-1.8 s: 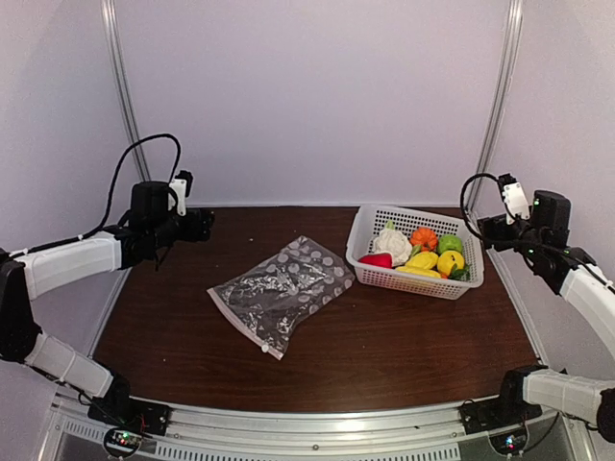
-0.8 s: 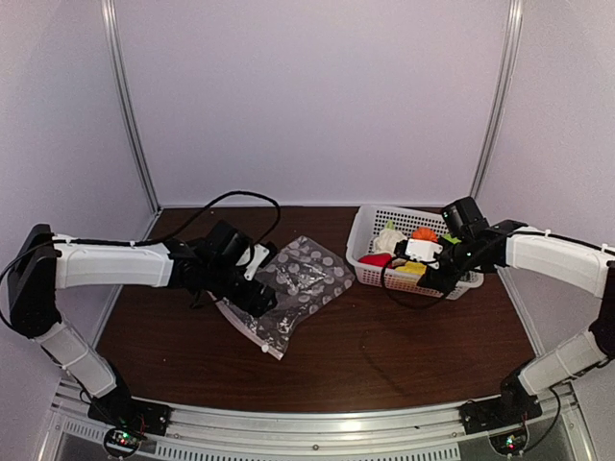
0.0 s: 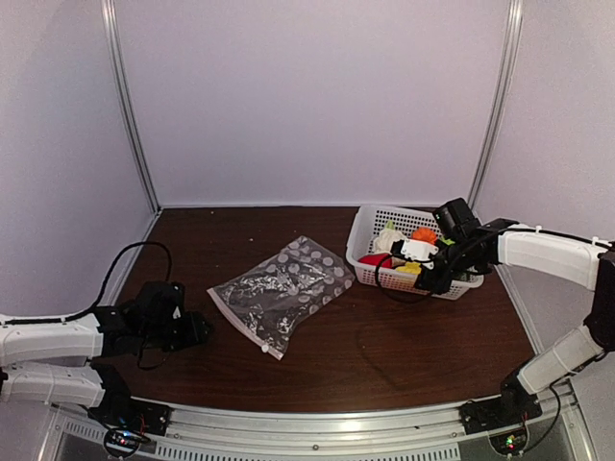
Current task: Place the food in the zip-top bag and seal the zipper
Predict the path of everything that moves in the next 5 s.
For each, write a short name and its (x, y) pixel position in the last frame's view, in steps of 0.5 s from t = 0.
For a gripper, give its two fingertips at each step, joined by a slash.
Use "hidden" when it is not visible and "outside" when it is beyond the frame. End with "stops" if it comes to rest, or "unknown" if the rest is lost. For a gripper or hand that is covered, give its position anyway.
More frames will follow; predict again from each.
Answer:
clear dotted zip-top bag: (282, 292) (282, 292) (283, 289) (283, 279) (283, 265) (284, 259) (286, 262) (286, 264) (284, 262) (288, 253) (284, 246)
robot's left gripper: (196, 333)/(213, 327) (211, 328)/(223, 321) (231, 311)/(234, 308) (230, 254)/(230, 253) (273, 227)/(274, 227) (316, 240)/(331, 242) (295, 280)/(308, 299) (292, 302)/(296, 320) (293, 300)/(294, 305) (303, 272)/(303, 272) (292, 236)/(292, 236)
robot's right gripper: (415, 287)/(421, 268) (410, 277)/(419, 251) (410, 278)/(419, 252) (403, 270)/(411, 244) (352, 237)/(359, 217) (362, 274)/(372, 260) (386, 260)/(397, 248) (400, 263)/(412, 252) (402, 262)/(413, 251) (402, 231)/(415, 222) (341, 227)/(354, 223)

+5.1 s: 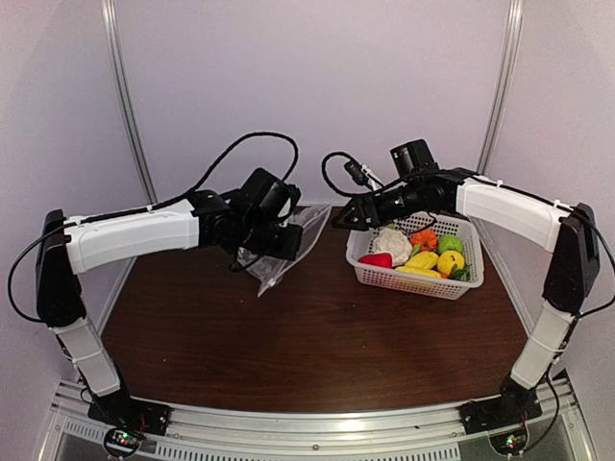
clear dotted zip-top bag: (282, 245) (283, 242) (281, 244) (281, 245) (286, 245) (292, 244) (297, 244) (303, 242) (281, 243) (263, 247) (262, 249)
white perforated basket: (415, 253) (415, 253) (415, 253) (415, 253) (415, 253) (415, 253) (415, 253) (415, 253) (415, 252) (416, 252) (417, 278)
long yellow corn cob: (418, 274) (418, 274) (418, 274) (418, 274) (418, 274) (418, 274) (418, 274) (418, 274) (418, 274) (419, 272) (399, 298)
wrinkled yellow squash: (422, 261) (422, 261) (422, 261) (422, 261) (422, 261) (422, 261) (422, 261) (422, 261) (422, 261) (423, 260) (419, 292)
white cauliflower: (392, 246) (392, 246) (392, 246) (392, 246) (392, 246) (392, 246) (392, 246) (392, 246) (392, 246) (392, 245) (404, 264)
small orange pumpkin: (424, 240) (424, 240) (424, 240) (424, 240) (424, 240) (424, 240) (424, 240) (424, 240) (424, 240) (424, 238) (438, 272)
green apple: (450, 246) (450, 246) (450, 246) (450, 246) (450, 246) (450, 246) (450, 246) (450, 246) (450, 246) (451, 244) (461, 295)
orange carrot with green top: (429, 278) (429, 278) (429, 278) (429, 278) (429, 278) (429, 278) (429, 278) (429, 278) (429, 277) (429, 277) (412, 310)
robot's left gripper: (294, 244)/(295, 244) (302, 230)/(303, 230) (294, 233)/(310, 232) (299, 240)/(324, 240) (305, 232)/(326, 233) (304, 235)/(331, 237) (310, 232)/(312, 232) (297, 222)/(297, 223) (277, 227)/(278, 227) (263, 233)/(263, 233) (265, 236)/(265, 236)
robot's right gripper: (332, 224)/(345, 222) (315, 224)/(329, 224) (322, 225)/(322, 225) (315, 222)/(315, 222) (319, 225)/(319, 225) (322, 222)/(322, 222) (327, 222)/(327, 222) (352, 224)/(360, 223) (397, 236)/(408, 223) (432, 287)/(441, 269) (426, 336)/(425, 315)

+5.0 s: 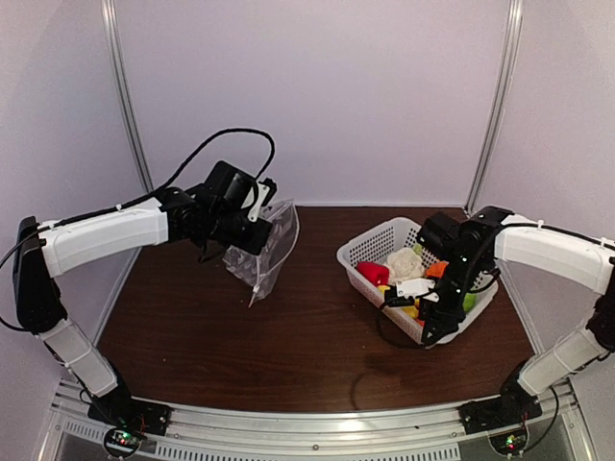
clear dotted zip-top bag: (262, 249) (272, 253) (272, 252) (274, 252) (281, 255) (286, 250) (285, 244) (284, 248) (280, 251) (276, 254) (276, 254)
white perforated basket: (417, 280) (415, 294) stops
red bell pepper: (373, 275) (372, 279) (372, 279) (373, 268) (373, 245) (323, 241) (322, 232) (293, 248) (258, 271) (249, 278) (249, 278)
long yellow corn cob: (398, 301) (383, 309) stops
wrinkled yellow squash: (419, 295) (410, 309) stops
white cauliflower: (405, 265) (406, 277) stops
small orange pumpkin: (439, 275) (439, 295) stops
green apple: (462, 300) (456, 321) stops
orange carrot with green top: (410, 313) (395, 326) stops
robot's left gripper: (265, 237)/(266, 237) (276, 241)/(277, 241) (276, 239)/(277, 239) (278, 240)/(278, 240) (291, 245)/(291, 245) (301, 234)/(302, 234) (302, 226)/(303, 226) (310, 233)/(311, 233) (297, 218)/(298, 218) (285, 217)/(285, 217) (284, 221)/(285, 221)
robot's right gripper: (425, 340)/(423, 318) (396, 282)/(401, 260) (362, 277)/(377, 256) (371, 267)/(377, 259) (374, 240)/(378, 230) (327, 232)/(330, 224) (322, 223)/(328, 217) (321, 212)/(330, 207) (337, 194)/(354, 180) (387, 278)/(400, 267) (374, 303)/(385, 296)

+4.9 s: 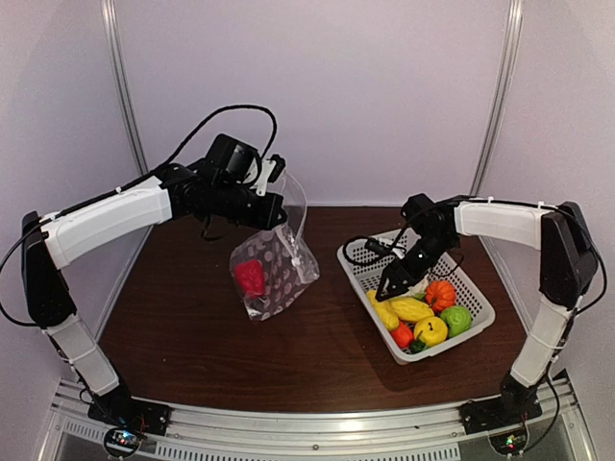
clear dotted zip-top bag: (276, 254) (275, 256) (275, 256) (278, 260) (290, 259) (297, 259) (300, 260) (300, 252) stops
red bell pepper: (249, 278) (247, 278) (247, 278) (249, 278) (266, 277) (275, 278) (279, 284) (280, 272) stops
long yellow corn cob: (382, 309) (379, 313) (378, 312) (384, 235) (334, 200) (315, 186) (307, 232) (307, 282) stops
robot's left gripper: (285, 219)/(285, 219) (285, 225)/(285, 225) (285, 226)/(285, 226) (292, 229)/(292, 229) (303, 229)/(303, 229) (307, 230)/(308, 230) (305, 220)/(306, 220) (295, 212)/(295, 212) (295, 216)/(295, 216) (296, 224)/(296, 224) (296, 225)/(296, 225)
robot's right gripper: (378, 299)/(389, 292) (371, 305)/(382, 299) (373, 305)/(380, 301) (385, 232)/(390, 223) (337, 195)/(341, 188) (316, 179)/(322, 171) (321, 212)/(328, 197) (352, 185)/(365, 162) (414, 254)/(423, 242) (428, 315)/(431, 296) (430, 344)/(431, 322)

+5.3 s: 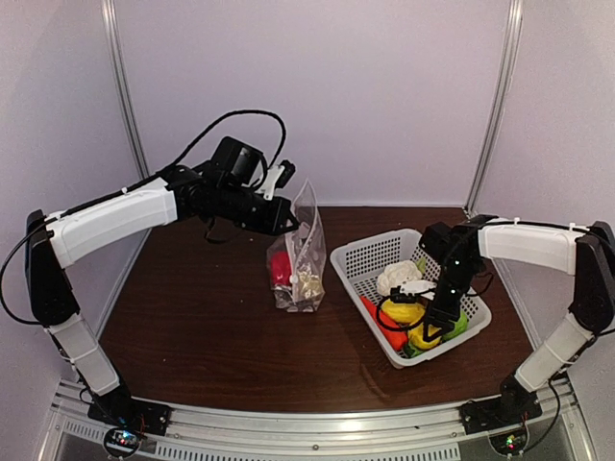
clear dotted zip-top bag: (297, 253) (301, 256) (303, 259) (304, 259) (306, 256) (309, 253) (311, 250) (295, 234) (280, 217) (282, 243) (285, 263)
red bell pepper: (281, 269) (284, 268) (286, 268) (286, 268) (288, 268) (290, 269) (292, 269) (277, 250) (262, 232) (263, 244) (265, 255)
long yellow corn cob: (307, 284) (310, 288) (310, 287) (310, 286) (313, 286) (315, 285) (317, 284) (301, 269) (285, 254) (272, 269) (265, 282)
round yellow fruit: (425, 334) (406, 271) (357, 191) (324, 201) (325, 208) (327, 214) (329, 219) (308, 222) (286, 224) (286, 252) (288, 272)
robot's left gripper: (296, 226)/(297, 227) (302, 233)/(302, 233) (309, 237)/(310, 237) (310, 234)/(311, 234) (309, 222)/(310, 222) (311, 221)/(311, 221) (307, 216)/(307, 216) (306, 219)/(307, 219) (268, 176)/(268, 176) (292, 238)/(292, 238) (298, 244)/(298, 244)
robot's right gripper: (427, 339)/(430, 320) (419, 284)/(422, 262) (362, 195)/(367, 180) (326, 207)/(331, 197) (333, 222)/(342, 211) (327, 218)/(345, 199) (340, 201)/(361, 177) (328, 231)/(352, 209) (412, 193)/(433, 168) (415, 288)/(422, 275) (403, 315)/(410, 299)

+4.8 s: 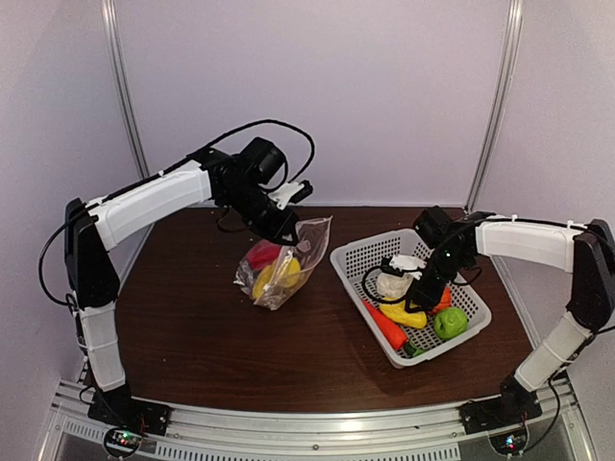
long yellow corn cob: (265, 280) (266, 282) (268, 282) (272, 282) (278, 283) stops
wrinkled yellow squash: (403, 312) (399, 310) (398, 300) (394, 281) (384, 246) (396, 262) (392, 281) (392, 311) (408, 325) (420, 335) (429, 336)
white cauliflower: (399, 280) (397, 278) (399, 274) (393, 268) (376, 259) (388, 290) (391, 295) (392, 291) stops
small orange pumpkin: (436, 298) (436, 299) (436, 298) (431, 295) (420, 289) (418, 288) (418, 288) (418, 288) (417, 286) hidden hidden
robot's left gripper: (296, 244)/(296, 244) (298, 245)/(299, 245) (298, 242)/(298, 242) (301, 239)/(301, 239) (307, 236)/(307, 236) (307, 236)/(307, 236) (305, 237)/(306, 237) (305, 240)/(305, 240) stops
robot's right gripper: (407, 311)/(414, 295) (398, 320)/(405, 303) (395, 319)/(402, 303) (397, 271)/(403, 254) (374, 237)/(379, 221) (398, 285)/(405, 268) (391, 285)/(404, 260) (384, 300)/(391, 273) (388, 318)/(392, 294) (403, 330)/(405, 311) (408, 337)/(410, 326)

